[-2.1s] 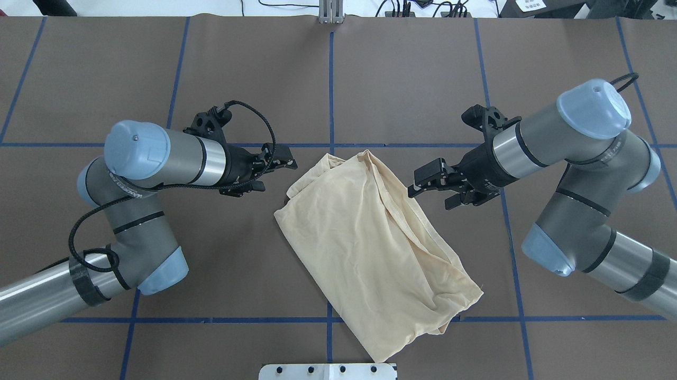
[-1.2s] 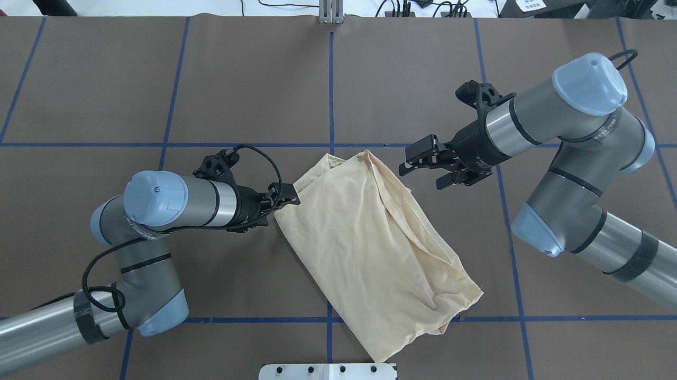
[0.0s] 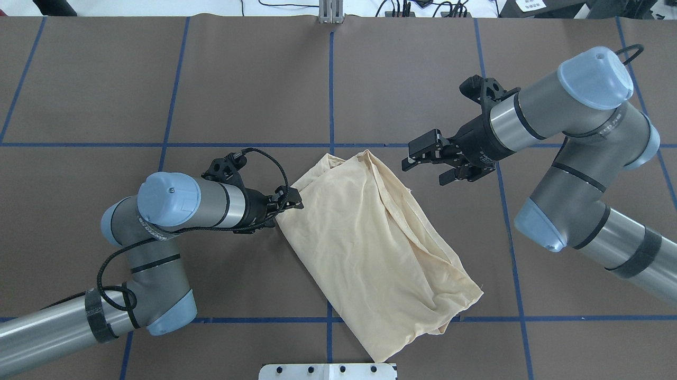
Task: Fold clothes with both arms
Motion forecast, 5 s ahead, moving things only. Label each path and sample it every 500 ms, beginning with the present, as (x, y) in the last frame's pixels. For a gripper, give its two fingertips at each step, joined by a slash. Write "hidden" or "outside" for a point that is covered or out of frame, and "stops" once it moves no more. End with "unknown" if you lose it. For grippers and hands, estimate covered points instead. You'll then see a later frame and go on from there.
cream sleeveless shirt: (376, 252) (376, 252) (377, 252) (371, 248) (361, 240) (339, 215) (323, 196) (314, 181) (306, 167) stops
robot's left gripper: (276, 222)/(302, 205) (281, 220)/(304, 205) (290, 214)/(298, 209) (290, 198)/(290, 197) (273, 173)/(273, 173) (266, 144)/(266, 143) (271, 104)/(272, 104) (268, 89)/(269, 88) (234, 73)/(255, 55) (210, 85)/(237, 62) (205, 92)/(233, 69)
robot's right gripper: (404, 167)/(438, 180) (405, 165)/(440, 178) (406, 164)/(440, 178) (407, 165)/(441, 178) (408, 165)/(442, 178) (411, 163)/(445, 177) (416, 160)/(450, 174) (419, 157)/(452, 171) (414, 155)/(448, 169) (378, 161)/(415, 167) (337, 177)/(376, 170)

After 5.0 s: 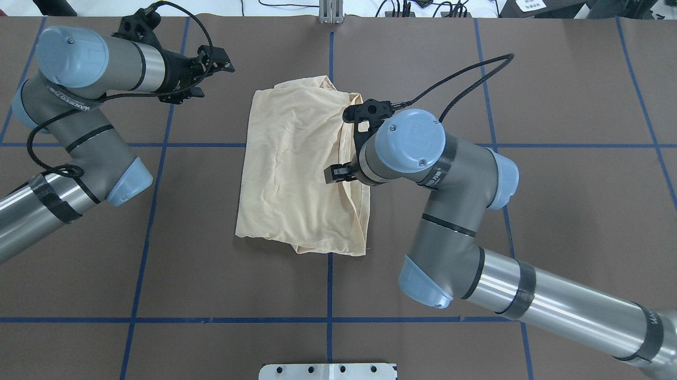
robot's right gripper: (338, 177)/(378, 170) (327, 177)/(364, 168) (335, 181)/(365, 172) (345, 180)/(359, 176) (347, 178)/(358, 175) (346, 176)/(355, 173) (346, 174)/(353, 172) (349, 172)/(350, 172) (367, 173)/(368, 173) (371, 176)/(384, 173) (359, 162)/(395, 156)

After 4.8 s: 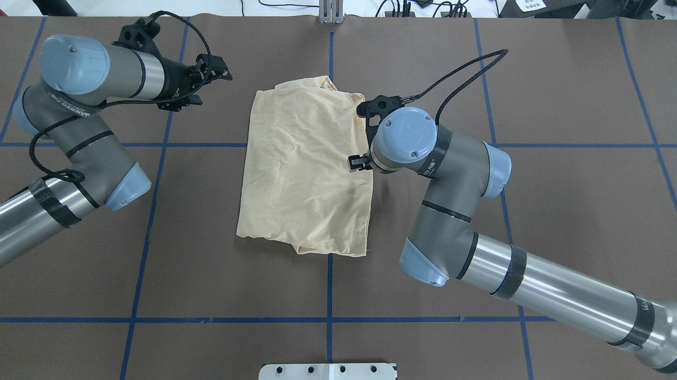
robot's left gripper: (203, 100)/(231, 77) (212, 113)/(239, 90) (224, 161)/(248, 137) (229, 211)/(250, 187) (233, 229)/(256, 205) (239, 234)/(261, 213) (245, 237)/(263, 220) (253, 231)/(259, 226) (255, 227)/(256, 226) stops
robot's right gripper: (362, 167)/(393, 161) (351, 163)/(390, 161) (347, 173)/(388, 180) (347, 183)/(388, 191) (346, 185)/(388, 193) (347, 185)/(388, 193) (346, 185)/(388, 194) (346, 187)/(387, 196) (337, 205)/(378, 216) (326, 220)/(365, 231) (321, 219)/(358, 232)

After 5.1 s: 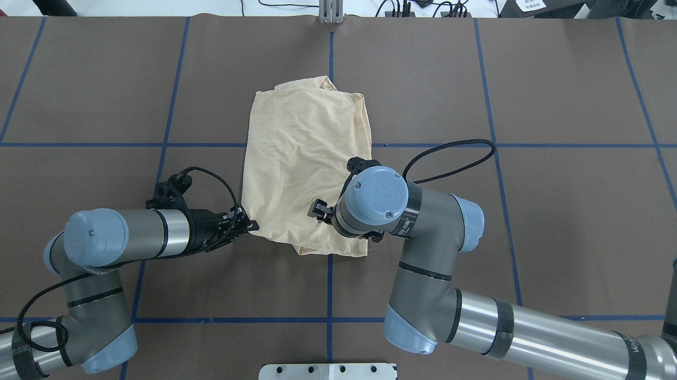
robot's right gripper: (322, 219)/(359, 233) (328, 223)/(364, 237) (331, 232)/(368, 246) (331, 239)/(368, 252) (332, 240)/(366, 252) (334, 242)/(360, 251) (337, 243)/(349, 247) (332, 241)/(352, 249) (328, 239)/(354, 249) (329, 240)/(352, 248) (337, 244)/(342, 245)

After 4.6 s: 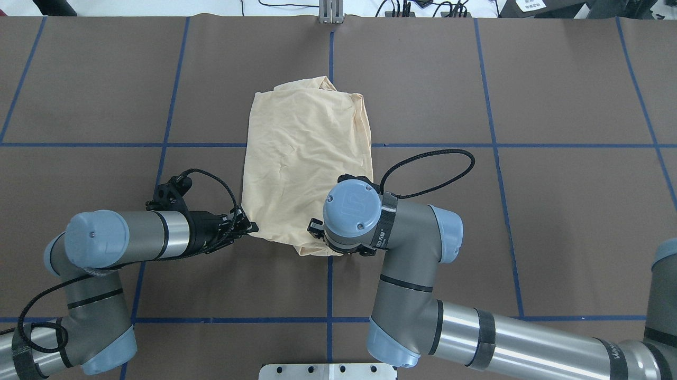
cream sleeveless shirt: (308, 167) (309, 168) (310, 169) (312, 172) (315, 189) (314, 201) (310, 209) (306, 217) (305, 216) (305, 208) (305, 201)
robot's left gripper: (256, 229)/(257, 227) (257, 229)/(258, 228) (257, 229)/(259, 228) (261, 231)/(262, 230) (279, 267)/(280, 266) (293, 315)/(294, 314) (289, 321)/(290, 320) (282, 314)/(283, 313) (272, 283)/(274, 282) (255, 247)/(257, 245) (249, 213)/(250, 212)
robot's right gripper: (330, 240)/(352, 248) (338, 244)/(341, 245) (340, 244)/(342, 245) (354, 251)/(357, 252) (365, 262)/(368, 263) (367, 291)/(370, 292) (376, 293)/(379, 294) (377, 266)/(380, 267) (368, 240)/(371, 241) (356, 210)/(359, 211) (340, 180)/(343, 181)

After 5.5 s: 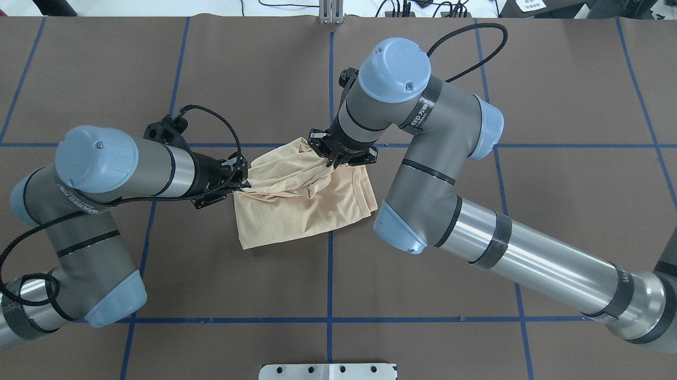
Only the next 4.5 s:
robot's left gripper: (247, 186)/(248, 185) (239, 176)/(240, 174) (241, 174)/(243, 172) (242, 173)/(245, 171) (237, 167)/(240, 164) (211, 167)/(239, 142) (193, 158)/(225, 134) (145, 140)/(182, 125) (79, 105)/(121, 100) (45, 85)/(89, 87)
robot's right gripper: (330, 164)/(333, 164) (329, 149)/(332, 150) (331, 147)/(334, 148) (324, 145)/(330, 147) (311, 135)/(344, 146) (305, 129)/(343, 142) (306, 127)/(346, 140) (370, 112)/(411, 118) (465, 93)/(505, 92) (540, 90)/(580, 85)

